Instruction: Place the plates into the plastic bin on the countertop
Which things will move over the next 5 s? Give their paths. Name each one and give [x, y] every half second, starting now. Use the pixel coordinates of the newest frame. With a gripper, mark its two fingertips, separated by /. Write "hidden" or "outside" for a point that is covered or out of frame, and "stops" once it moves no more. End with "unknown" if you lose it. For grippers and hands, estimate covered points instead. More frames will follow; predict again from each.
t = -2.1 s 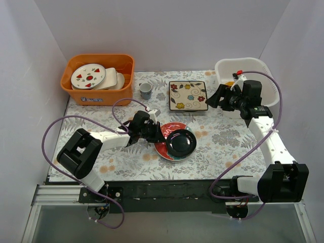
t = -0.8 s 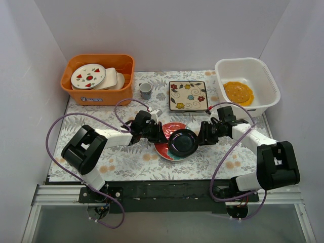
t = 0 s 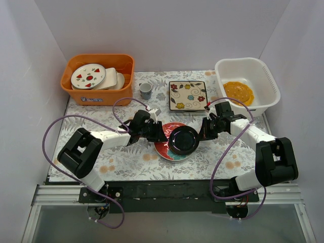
black round plate: [184, 140] [183, 137] [183, 134] [182, 123] [181, 115] [189, 100] [200, 90] [210, 84] [222, 79] [234, 75] [242, 76]
robot's left gripper: [165, 140]/[167, 140] [159, 136]/[172, 137] [157, 133]/[171, 134] [156, 133]/[170, 135] stops
robot's right gripper: [196, 140]/[196, 140] [196, 137]/[196, 137] [196, 133]/[196, 133] [194, 124]/[194, 124] [194, 116]/[194, 116] [203, 101]/[203, 101] [212, 93]/[212, 93] [223, 90]/[223, 90] [234, 86]/[234, 86] [245, 82]/[245, 82] [254, 83]/[254, 83]

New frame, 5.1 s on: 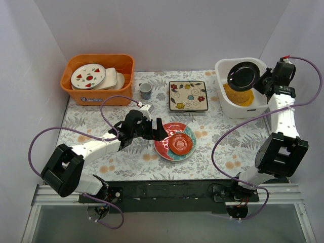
black round plate: [244, 76] [244, 83] [240, 93] [242, 99] [242, 100] [242, 100] [242, 100] [242, 100] [242, 100] [242, 100] hidden
small red-orange saucer: [181, 144] [181, 144] [181, 144] [181, 144] [181, 144] [181, 144] [182, 144] [183, 145] [182, 144] [178, 141] [175, 136]
robot's left gripper: [154, 132]/[168, 135] [154, 132]/[168, 135] [154, 132]/[168, 135] [154, 133]/[168, 135] [157, 136]/[170, 138] [161, 139]/[172, 140] [167, 141]/[173, 142] [172, 143]/[173, 143] [172, 142]/[172, 142] [168, 138]/[168, 138] [165, 134]/[166, 134]
robot's right gripper: [254, 84]/[254, 84] [254, 90]/[254, 90] [251, 95]/[252, 95] [244, 90]/[253, 97] [238, 82]/[248, 88] [232, 81]/[242, 86] [230, 82]/[239, 87] [230, 81]/[239, 86] [229, 81]/[238, 86] [217, 82]/[229, 87] [202, 89]/[213, 91]

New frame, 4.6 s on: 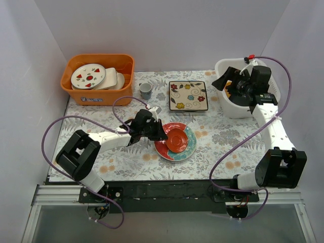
small red-orange saucer: [177, 140] [174, 134] [171, 123] [168, 122] [169, 121] [169, 121] [169, 121] [168, 120] [168, 117] [177, 105] [194, 93]
robot's left gripper: [167, 137]/[168, 137] [165, 132]/[165, 132] [160, 123]/[161, 123] [157, 123]/[157, 123] [159, 122]/[159, 122] [158, 122]/[158, 121] [157, 122]/[160, 121] [155, 123]/[164, 121] stops
robot's right gripper: [213, 83]/[225, 87] [199, 93]/[210, 95] [188, 104]/[197, 105] [177, 112]/[185, 113] [172, 119]/[175, 119] [172, 119]/[172, 119] [173, 119]/[173, 119] [173, 119]/[173, 119] [172, 114]/[172, 114] [181, 103]/[181, 103] [199, 93]/[199, 93]

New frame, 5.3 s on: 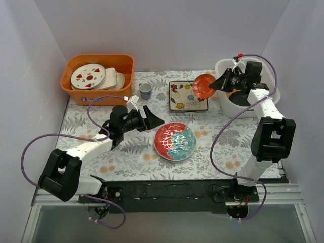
small red-orange saucer: [205, 86] [218, 83] [233, 82] [238, 85] [239, 92] [239, 97] [239, 98] stops
robot's left gripper: [154, 124]/[164, 121] [154, 124]/[164, 121] [154, 124]/[164, 121] [154, 124]/[164, 121] [155, 125]/[164, 122] [155, 126]/[164, 123] [153, 128]/[163, 125] [149, 131]/[161, 128] [151, 136]/[161, 133] [156, 140]/[162, 138] [160, 141]/[161, 140]
robot's right gripper: [210, 86]/[210, 86] [223, 83]/[223, 83] [239, 83]/[239, 83] [245, 86]/[245, 86] [245, 91]/[245, 91] [243, 98]/[244, 99] [238, 94]/[244, 99] [236, 88]/[245, 95] [223, 84]/[233, 89] [211, 89]/[220, 93] [207, 90]/[216, 93]

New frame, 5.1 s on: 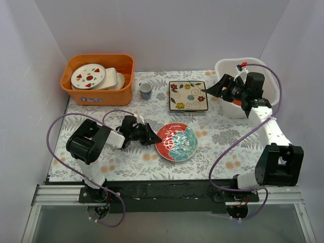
large red and teal floral plate: [177, 142] [176, 142] [174, 140] [171, 134] [170, 129] [170, 128] [170, 127] [168, 126] stops
robot's left gripper: [160, 141]/[161, 140] [160, 141]/[161, 140] [158, 137]/[159, 136] [153, 130]/[154, 130] [153, 127]/[154, 127] [153, 126]/[154, 126] [153, 125]/[154, 124] [151, 124]/[152, 124] [150, 127]/[157, 123] stops
robot's right gripper: [207, 90]/[215, 94] [204, 92]/[213, 95] [196, 107]/[204, 110] [190, 115]/[198, 117] [186, 118]/[193, 119] [182, 120]/[190, 121] [181, 121]/[183, 121] [181, 121]/[181, 121] [180, 122]/[180, 122] [181, 122]/[181, 122] [181, 119]/[181, 119]

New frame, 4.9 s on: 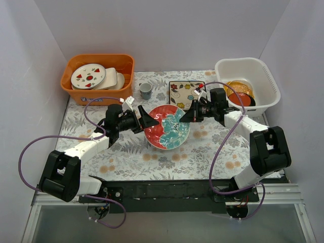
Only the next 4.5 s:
large red and teal floral plate: [167, 127] [173, 120] [186, 108] [201, 95] [210, 88] [224, 84] [236, 82] [243, 83] [247, 84] [244, 92]
robot's right gripper: [181, 120]/[181, 120] [181, 116]/[181, 116] [199, 105]/[199, 105] [218, 93]/[218, 93] [227, 88]/[227, 88] [240, 86]/[240, 86] [250, 87]/[250, 87] [262, 87]/[262, 87] [261, 89]/[261, 89] [254, 96]/[255, 97]

